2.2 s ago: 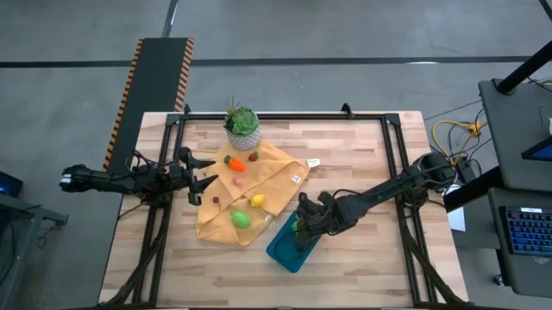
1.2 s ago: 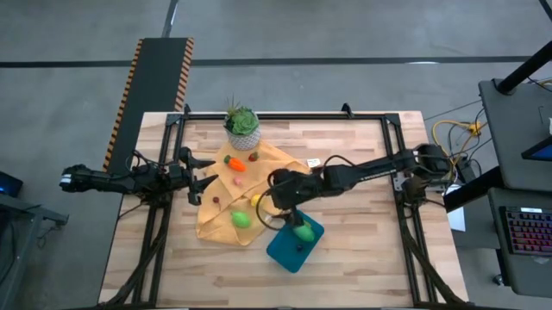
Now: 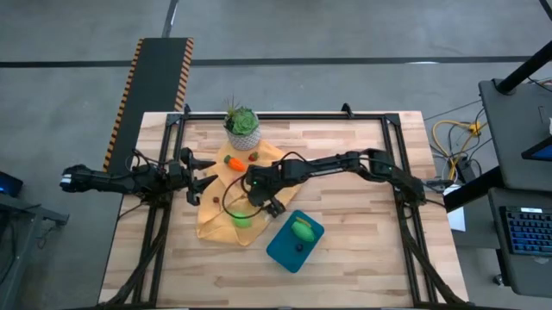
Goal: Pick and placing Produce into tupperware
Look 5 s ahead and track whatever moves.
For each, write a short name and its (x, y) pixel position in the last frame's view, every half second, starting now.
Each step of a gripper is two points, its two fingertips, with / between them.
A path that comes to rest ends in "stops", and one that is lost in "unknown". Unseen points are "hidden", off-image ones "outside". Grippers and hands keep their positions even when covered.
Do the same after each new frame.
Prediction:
robot's right gripper: (261, 209)/(252, 194) (261, 208)/(253, 194) (260, 207)/(254, 198) (260, 207)/(255, 198) (258, 201)/(252, 192) (281, 208)/(275, 198) (290, 229)/(284, 219) (287, 239)/(282, 229) (289, 243)/(285, 233) stops

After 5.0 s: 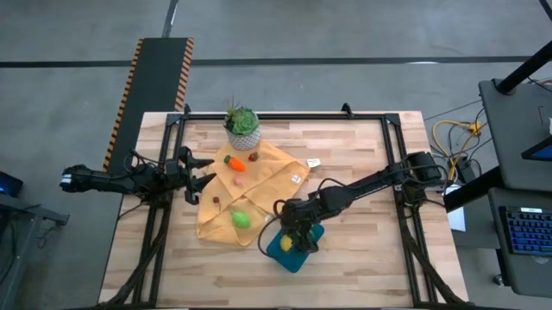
robot's right gripper: (292, 243)/(288, 231) (285, 242)/(280, 230) (269, 224)/(265, 212) (245, 191)/(245, 179) (236, 186)/(237, 175) (235, 188)/(236, 178) (236, 184)/(237, 174) (235, 183)/(237, 173) (237, 184)/(239, 174) (237, 182)/(238, 176) (237, 180)/(237, 179)

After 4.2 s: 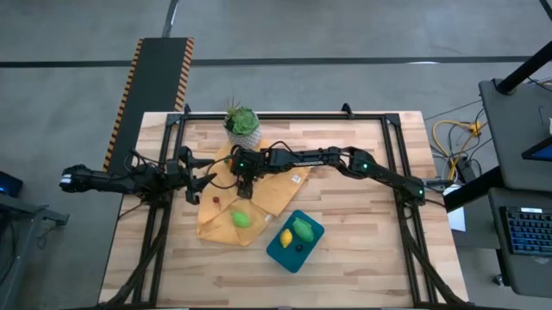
robot's right gripper: (237, 184)/(239, 174) (238, 180)/(238, 178) (237, 179)/(237, 178) (254, 196)/(254, 195) (278, 205)/(278, 204) (291, 220)/(291, 219) (294, 234)/(294, 233) (293, 232)/(293, 230) (293, 234)/(292, 227) (282, 208)/(283, 200) (270, 184)/(271, 176)

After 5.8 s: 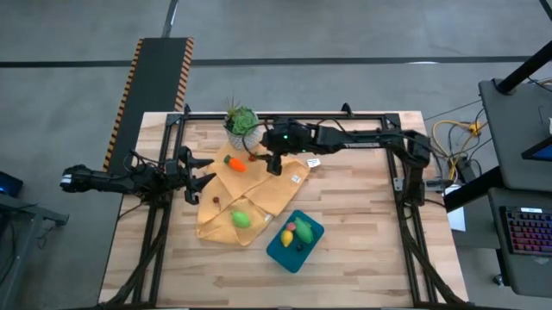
robot's right gripper: (258, 156)/(260, 144) (255, 161)/(258, 149) (257, 162)/(260, 152) (258, 161)/(260, 152) (259, 158)/(260, 154) (260, 156)/(260, 156) (258, 160)/(260, 155) (257, 160)/(259, 153) (257, 158)/(258, 155) (258, 157)/(258, 157) (264, 161)/(264, 161)

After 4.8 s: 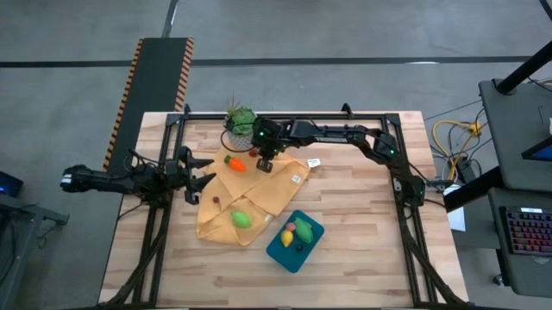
red strawberry: (254, 152) (270, 178) (287, 211) (294, 225) (294, 226) (292, 232) stops
robot's right gripper: (258, 154)/(258, 154) (276, 178)/(276, 178) (302, 212)/(302, 212) (304, 223)/(304, 223) (302, 223)/(303, 221) (285, 196)/(288, 188) (314, 179)/(315, 172) (321, 163)/(321, 159) (335, 175)/(335, 172) (347, 184)/(347, 181) (350, 184)/(350, 180)

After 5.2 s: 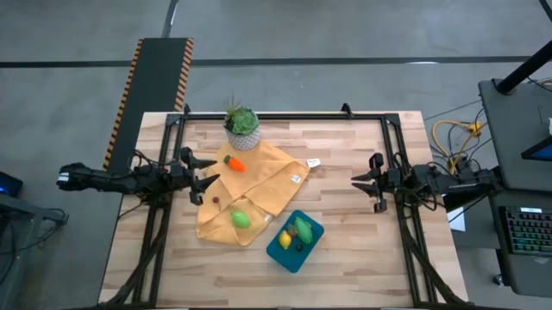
robot's left gripper: (217, 162)/(220, 174) (214, 158)/(217, 170) (206, 146)/(213, 160) (208, 135)/(221, 158) (223, 146)/(229, 169) (229, 151)/(232, 172) (236, 155)/(234, 175) (240, 152)/(235, 172) (244, 152)/(237, 170) (242, 151)/(236, 170) (241, 157)/(236, 170)

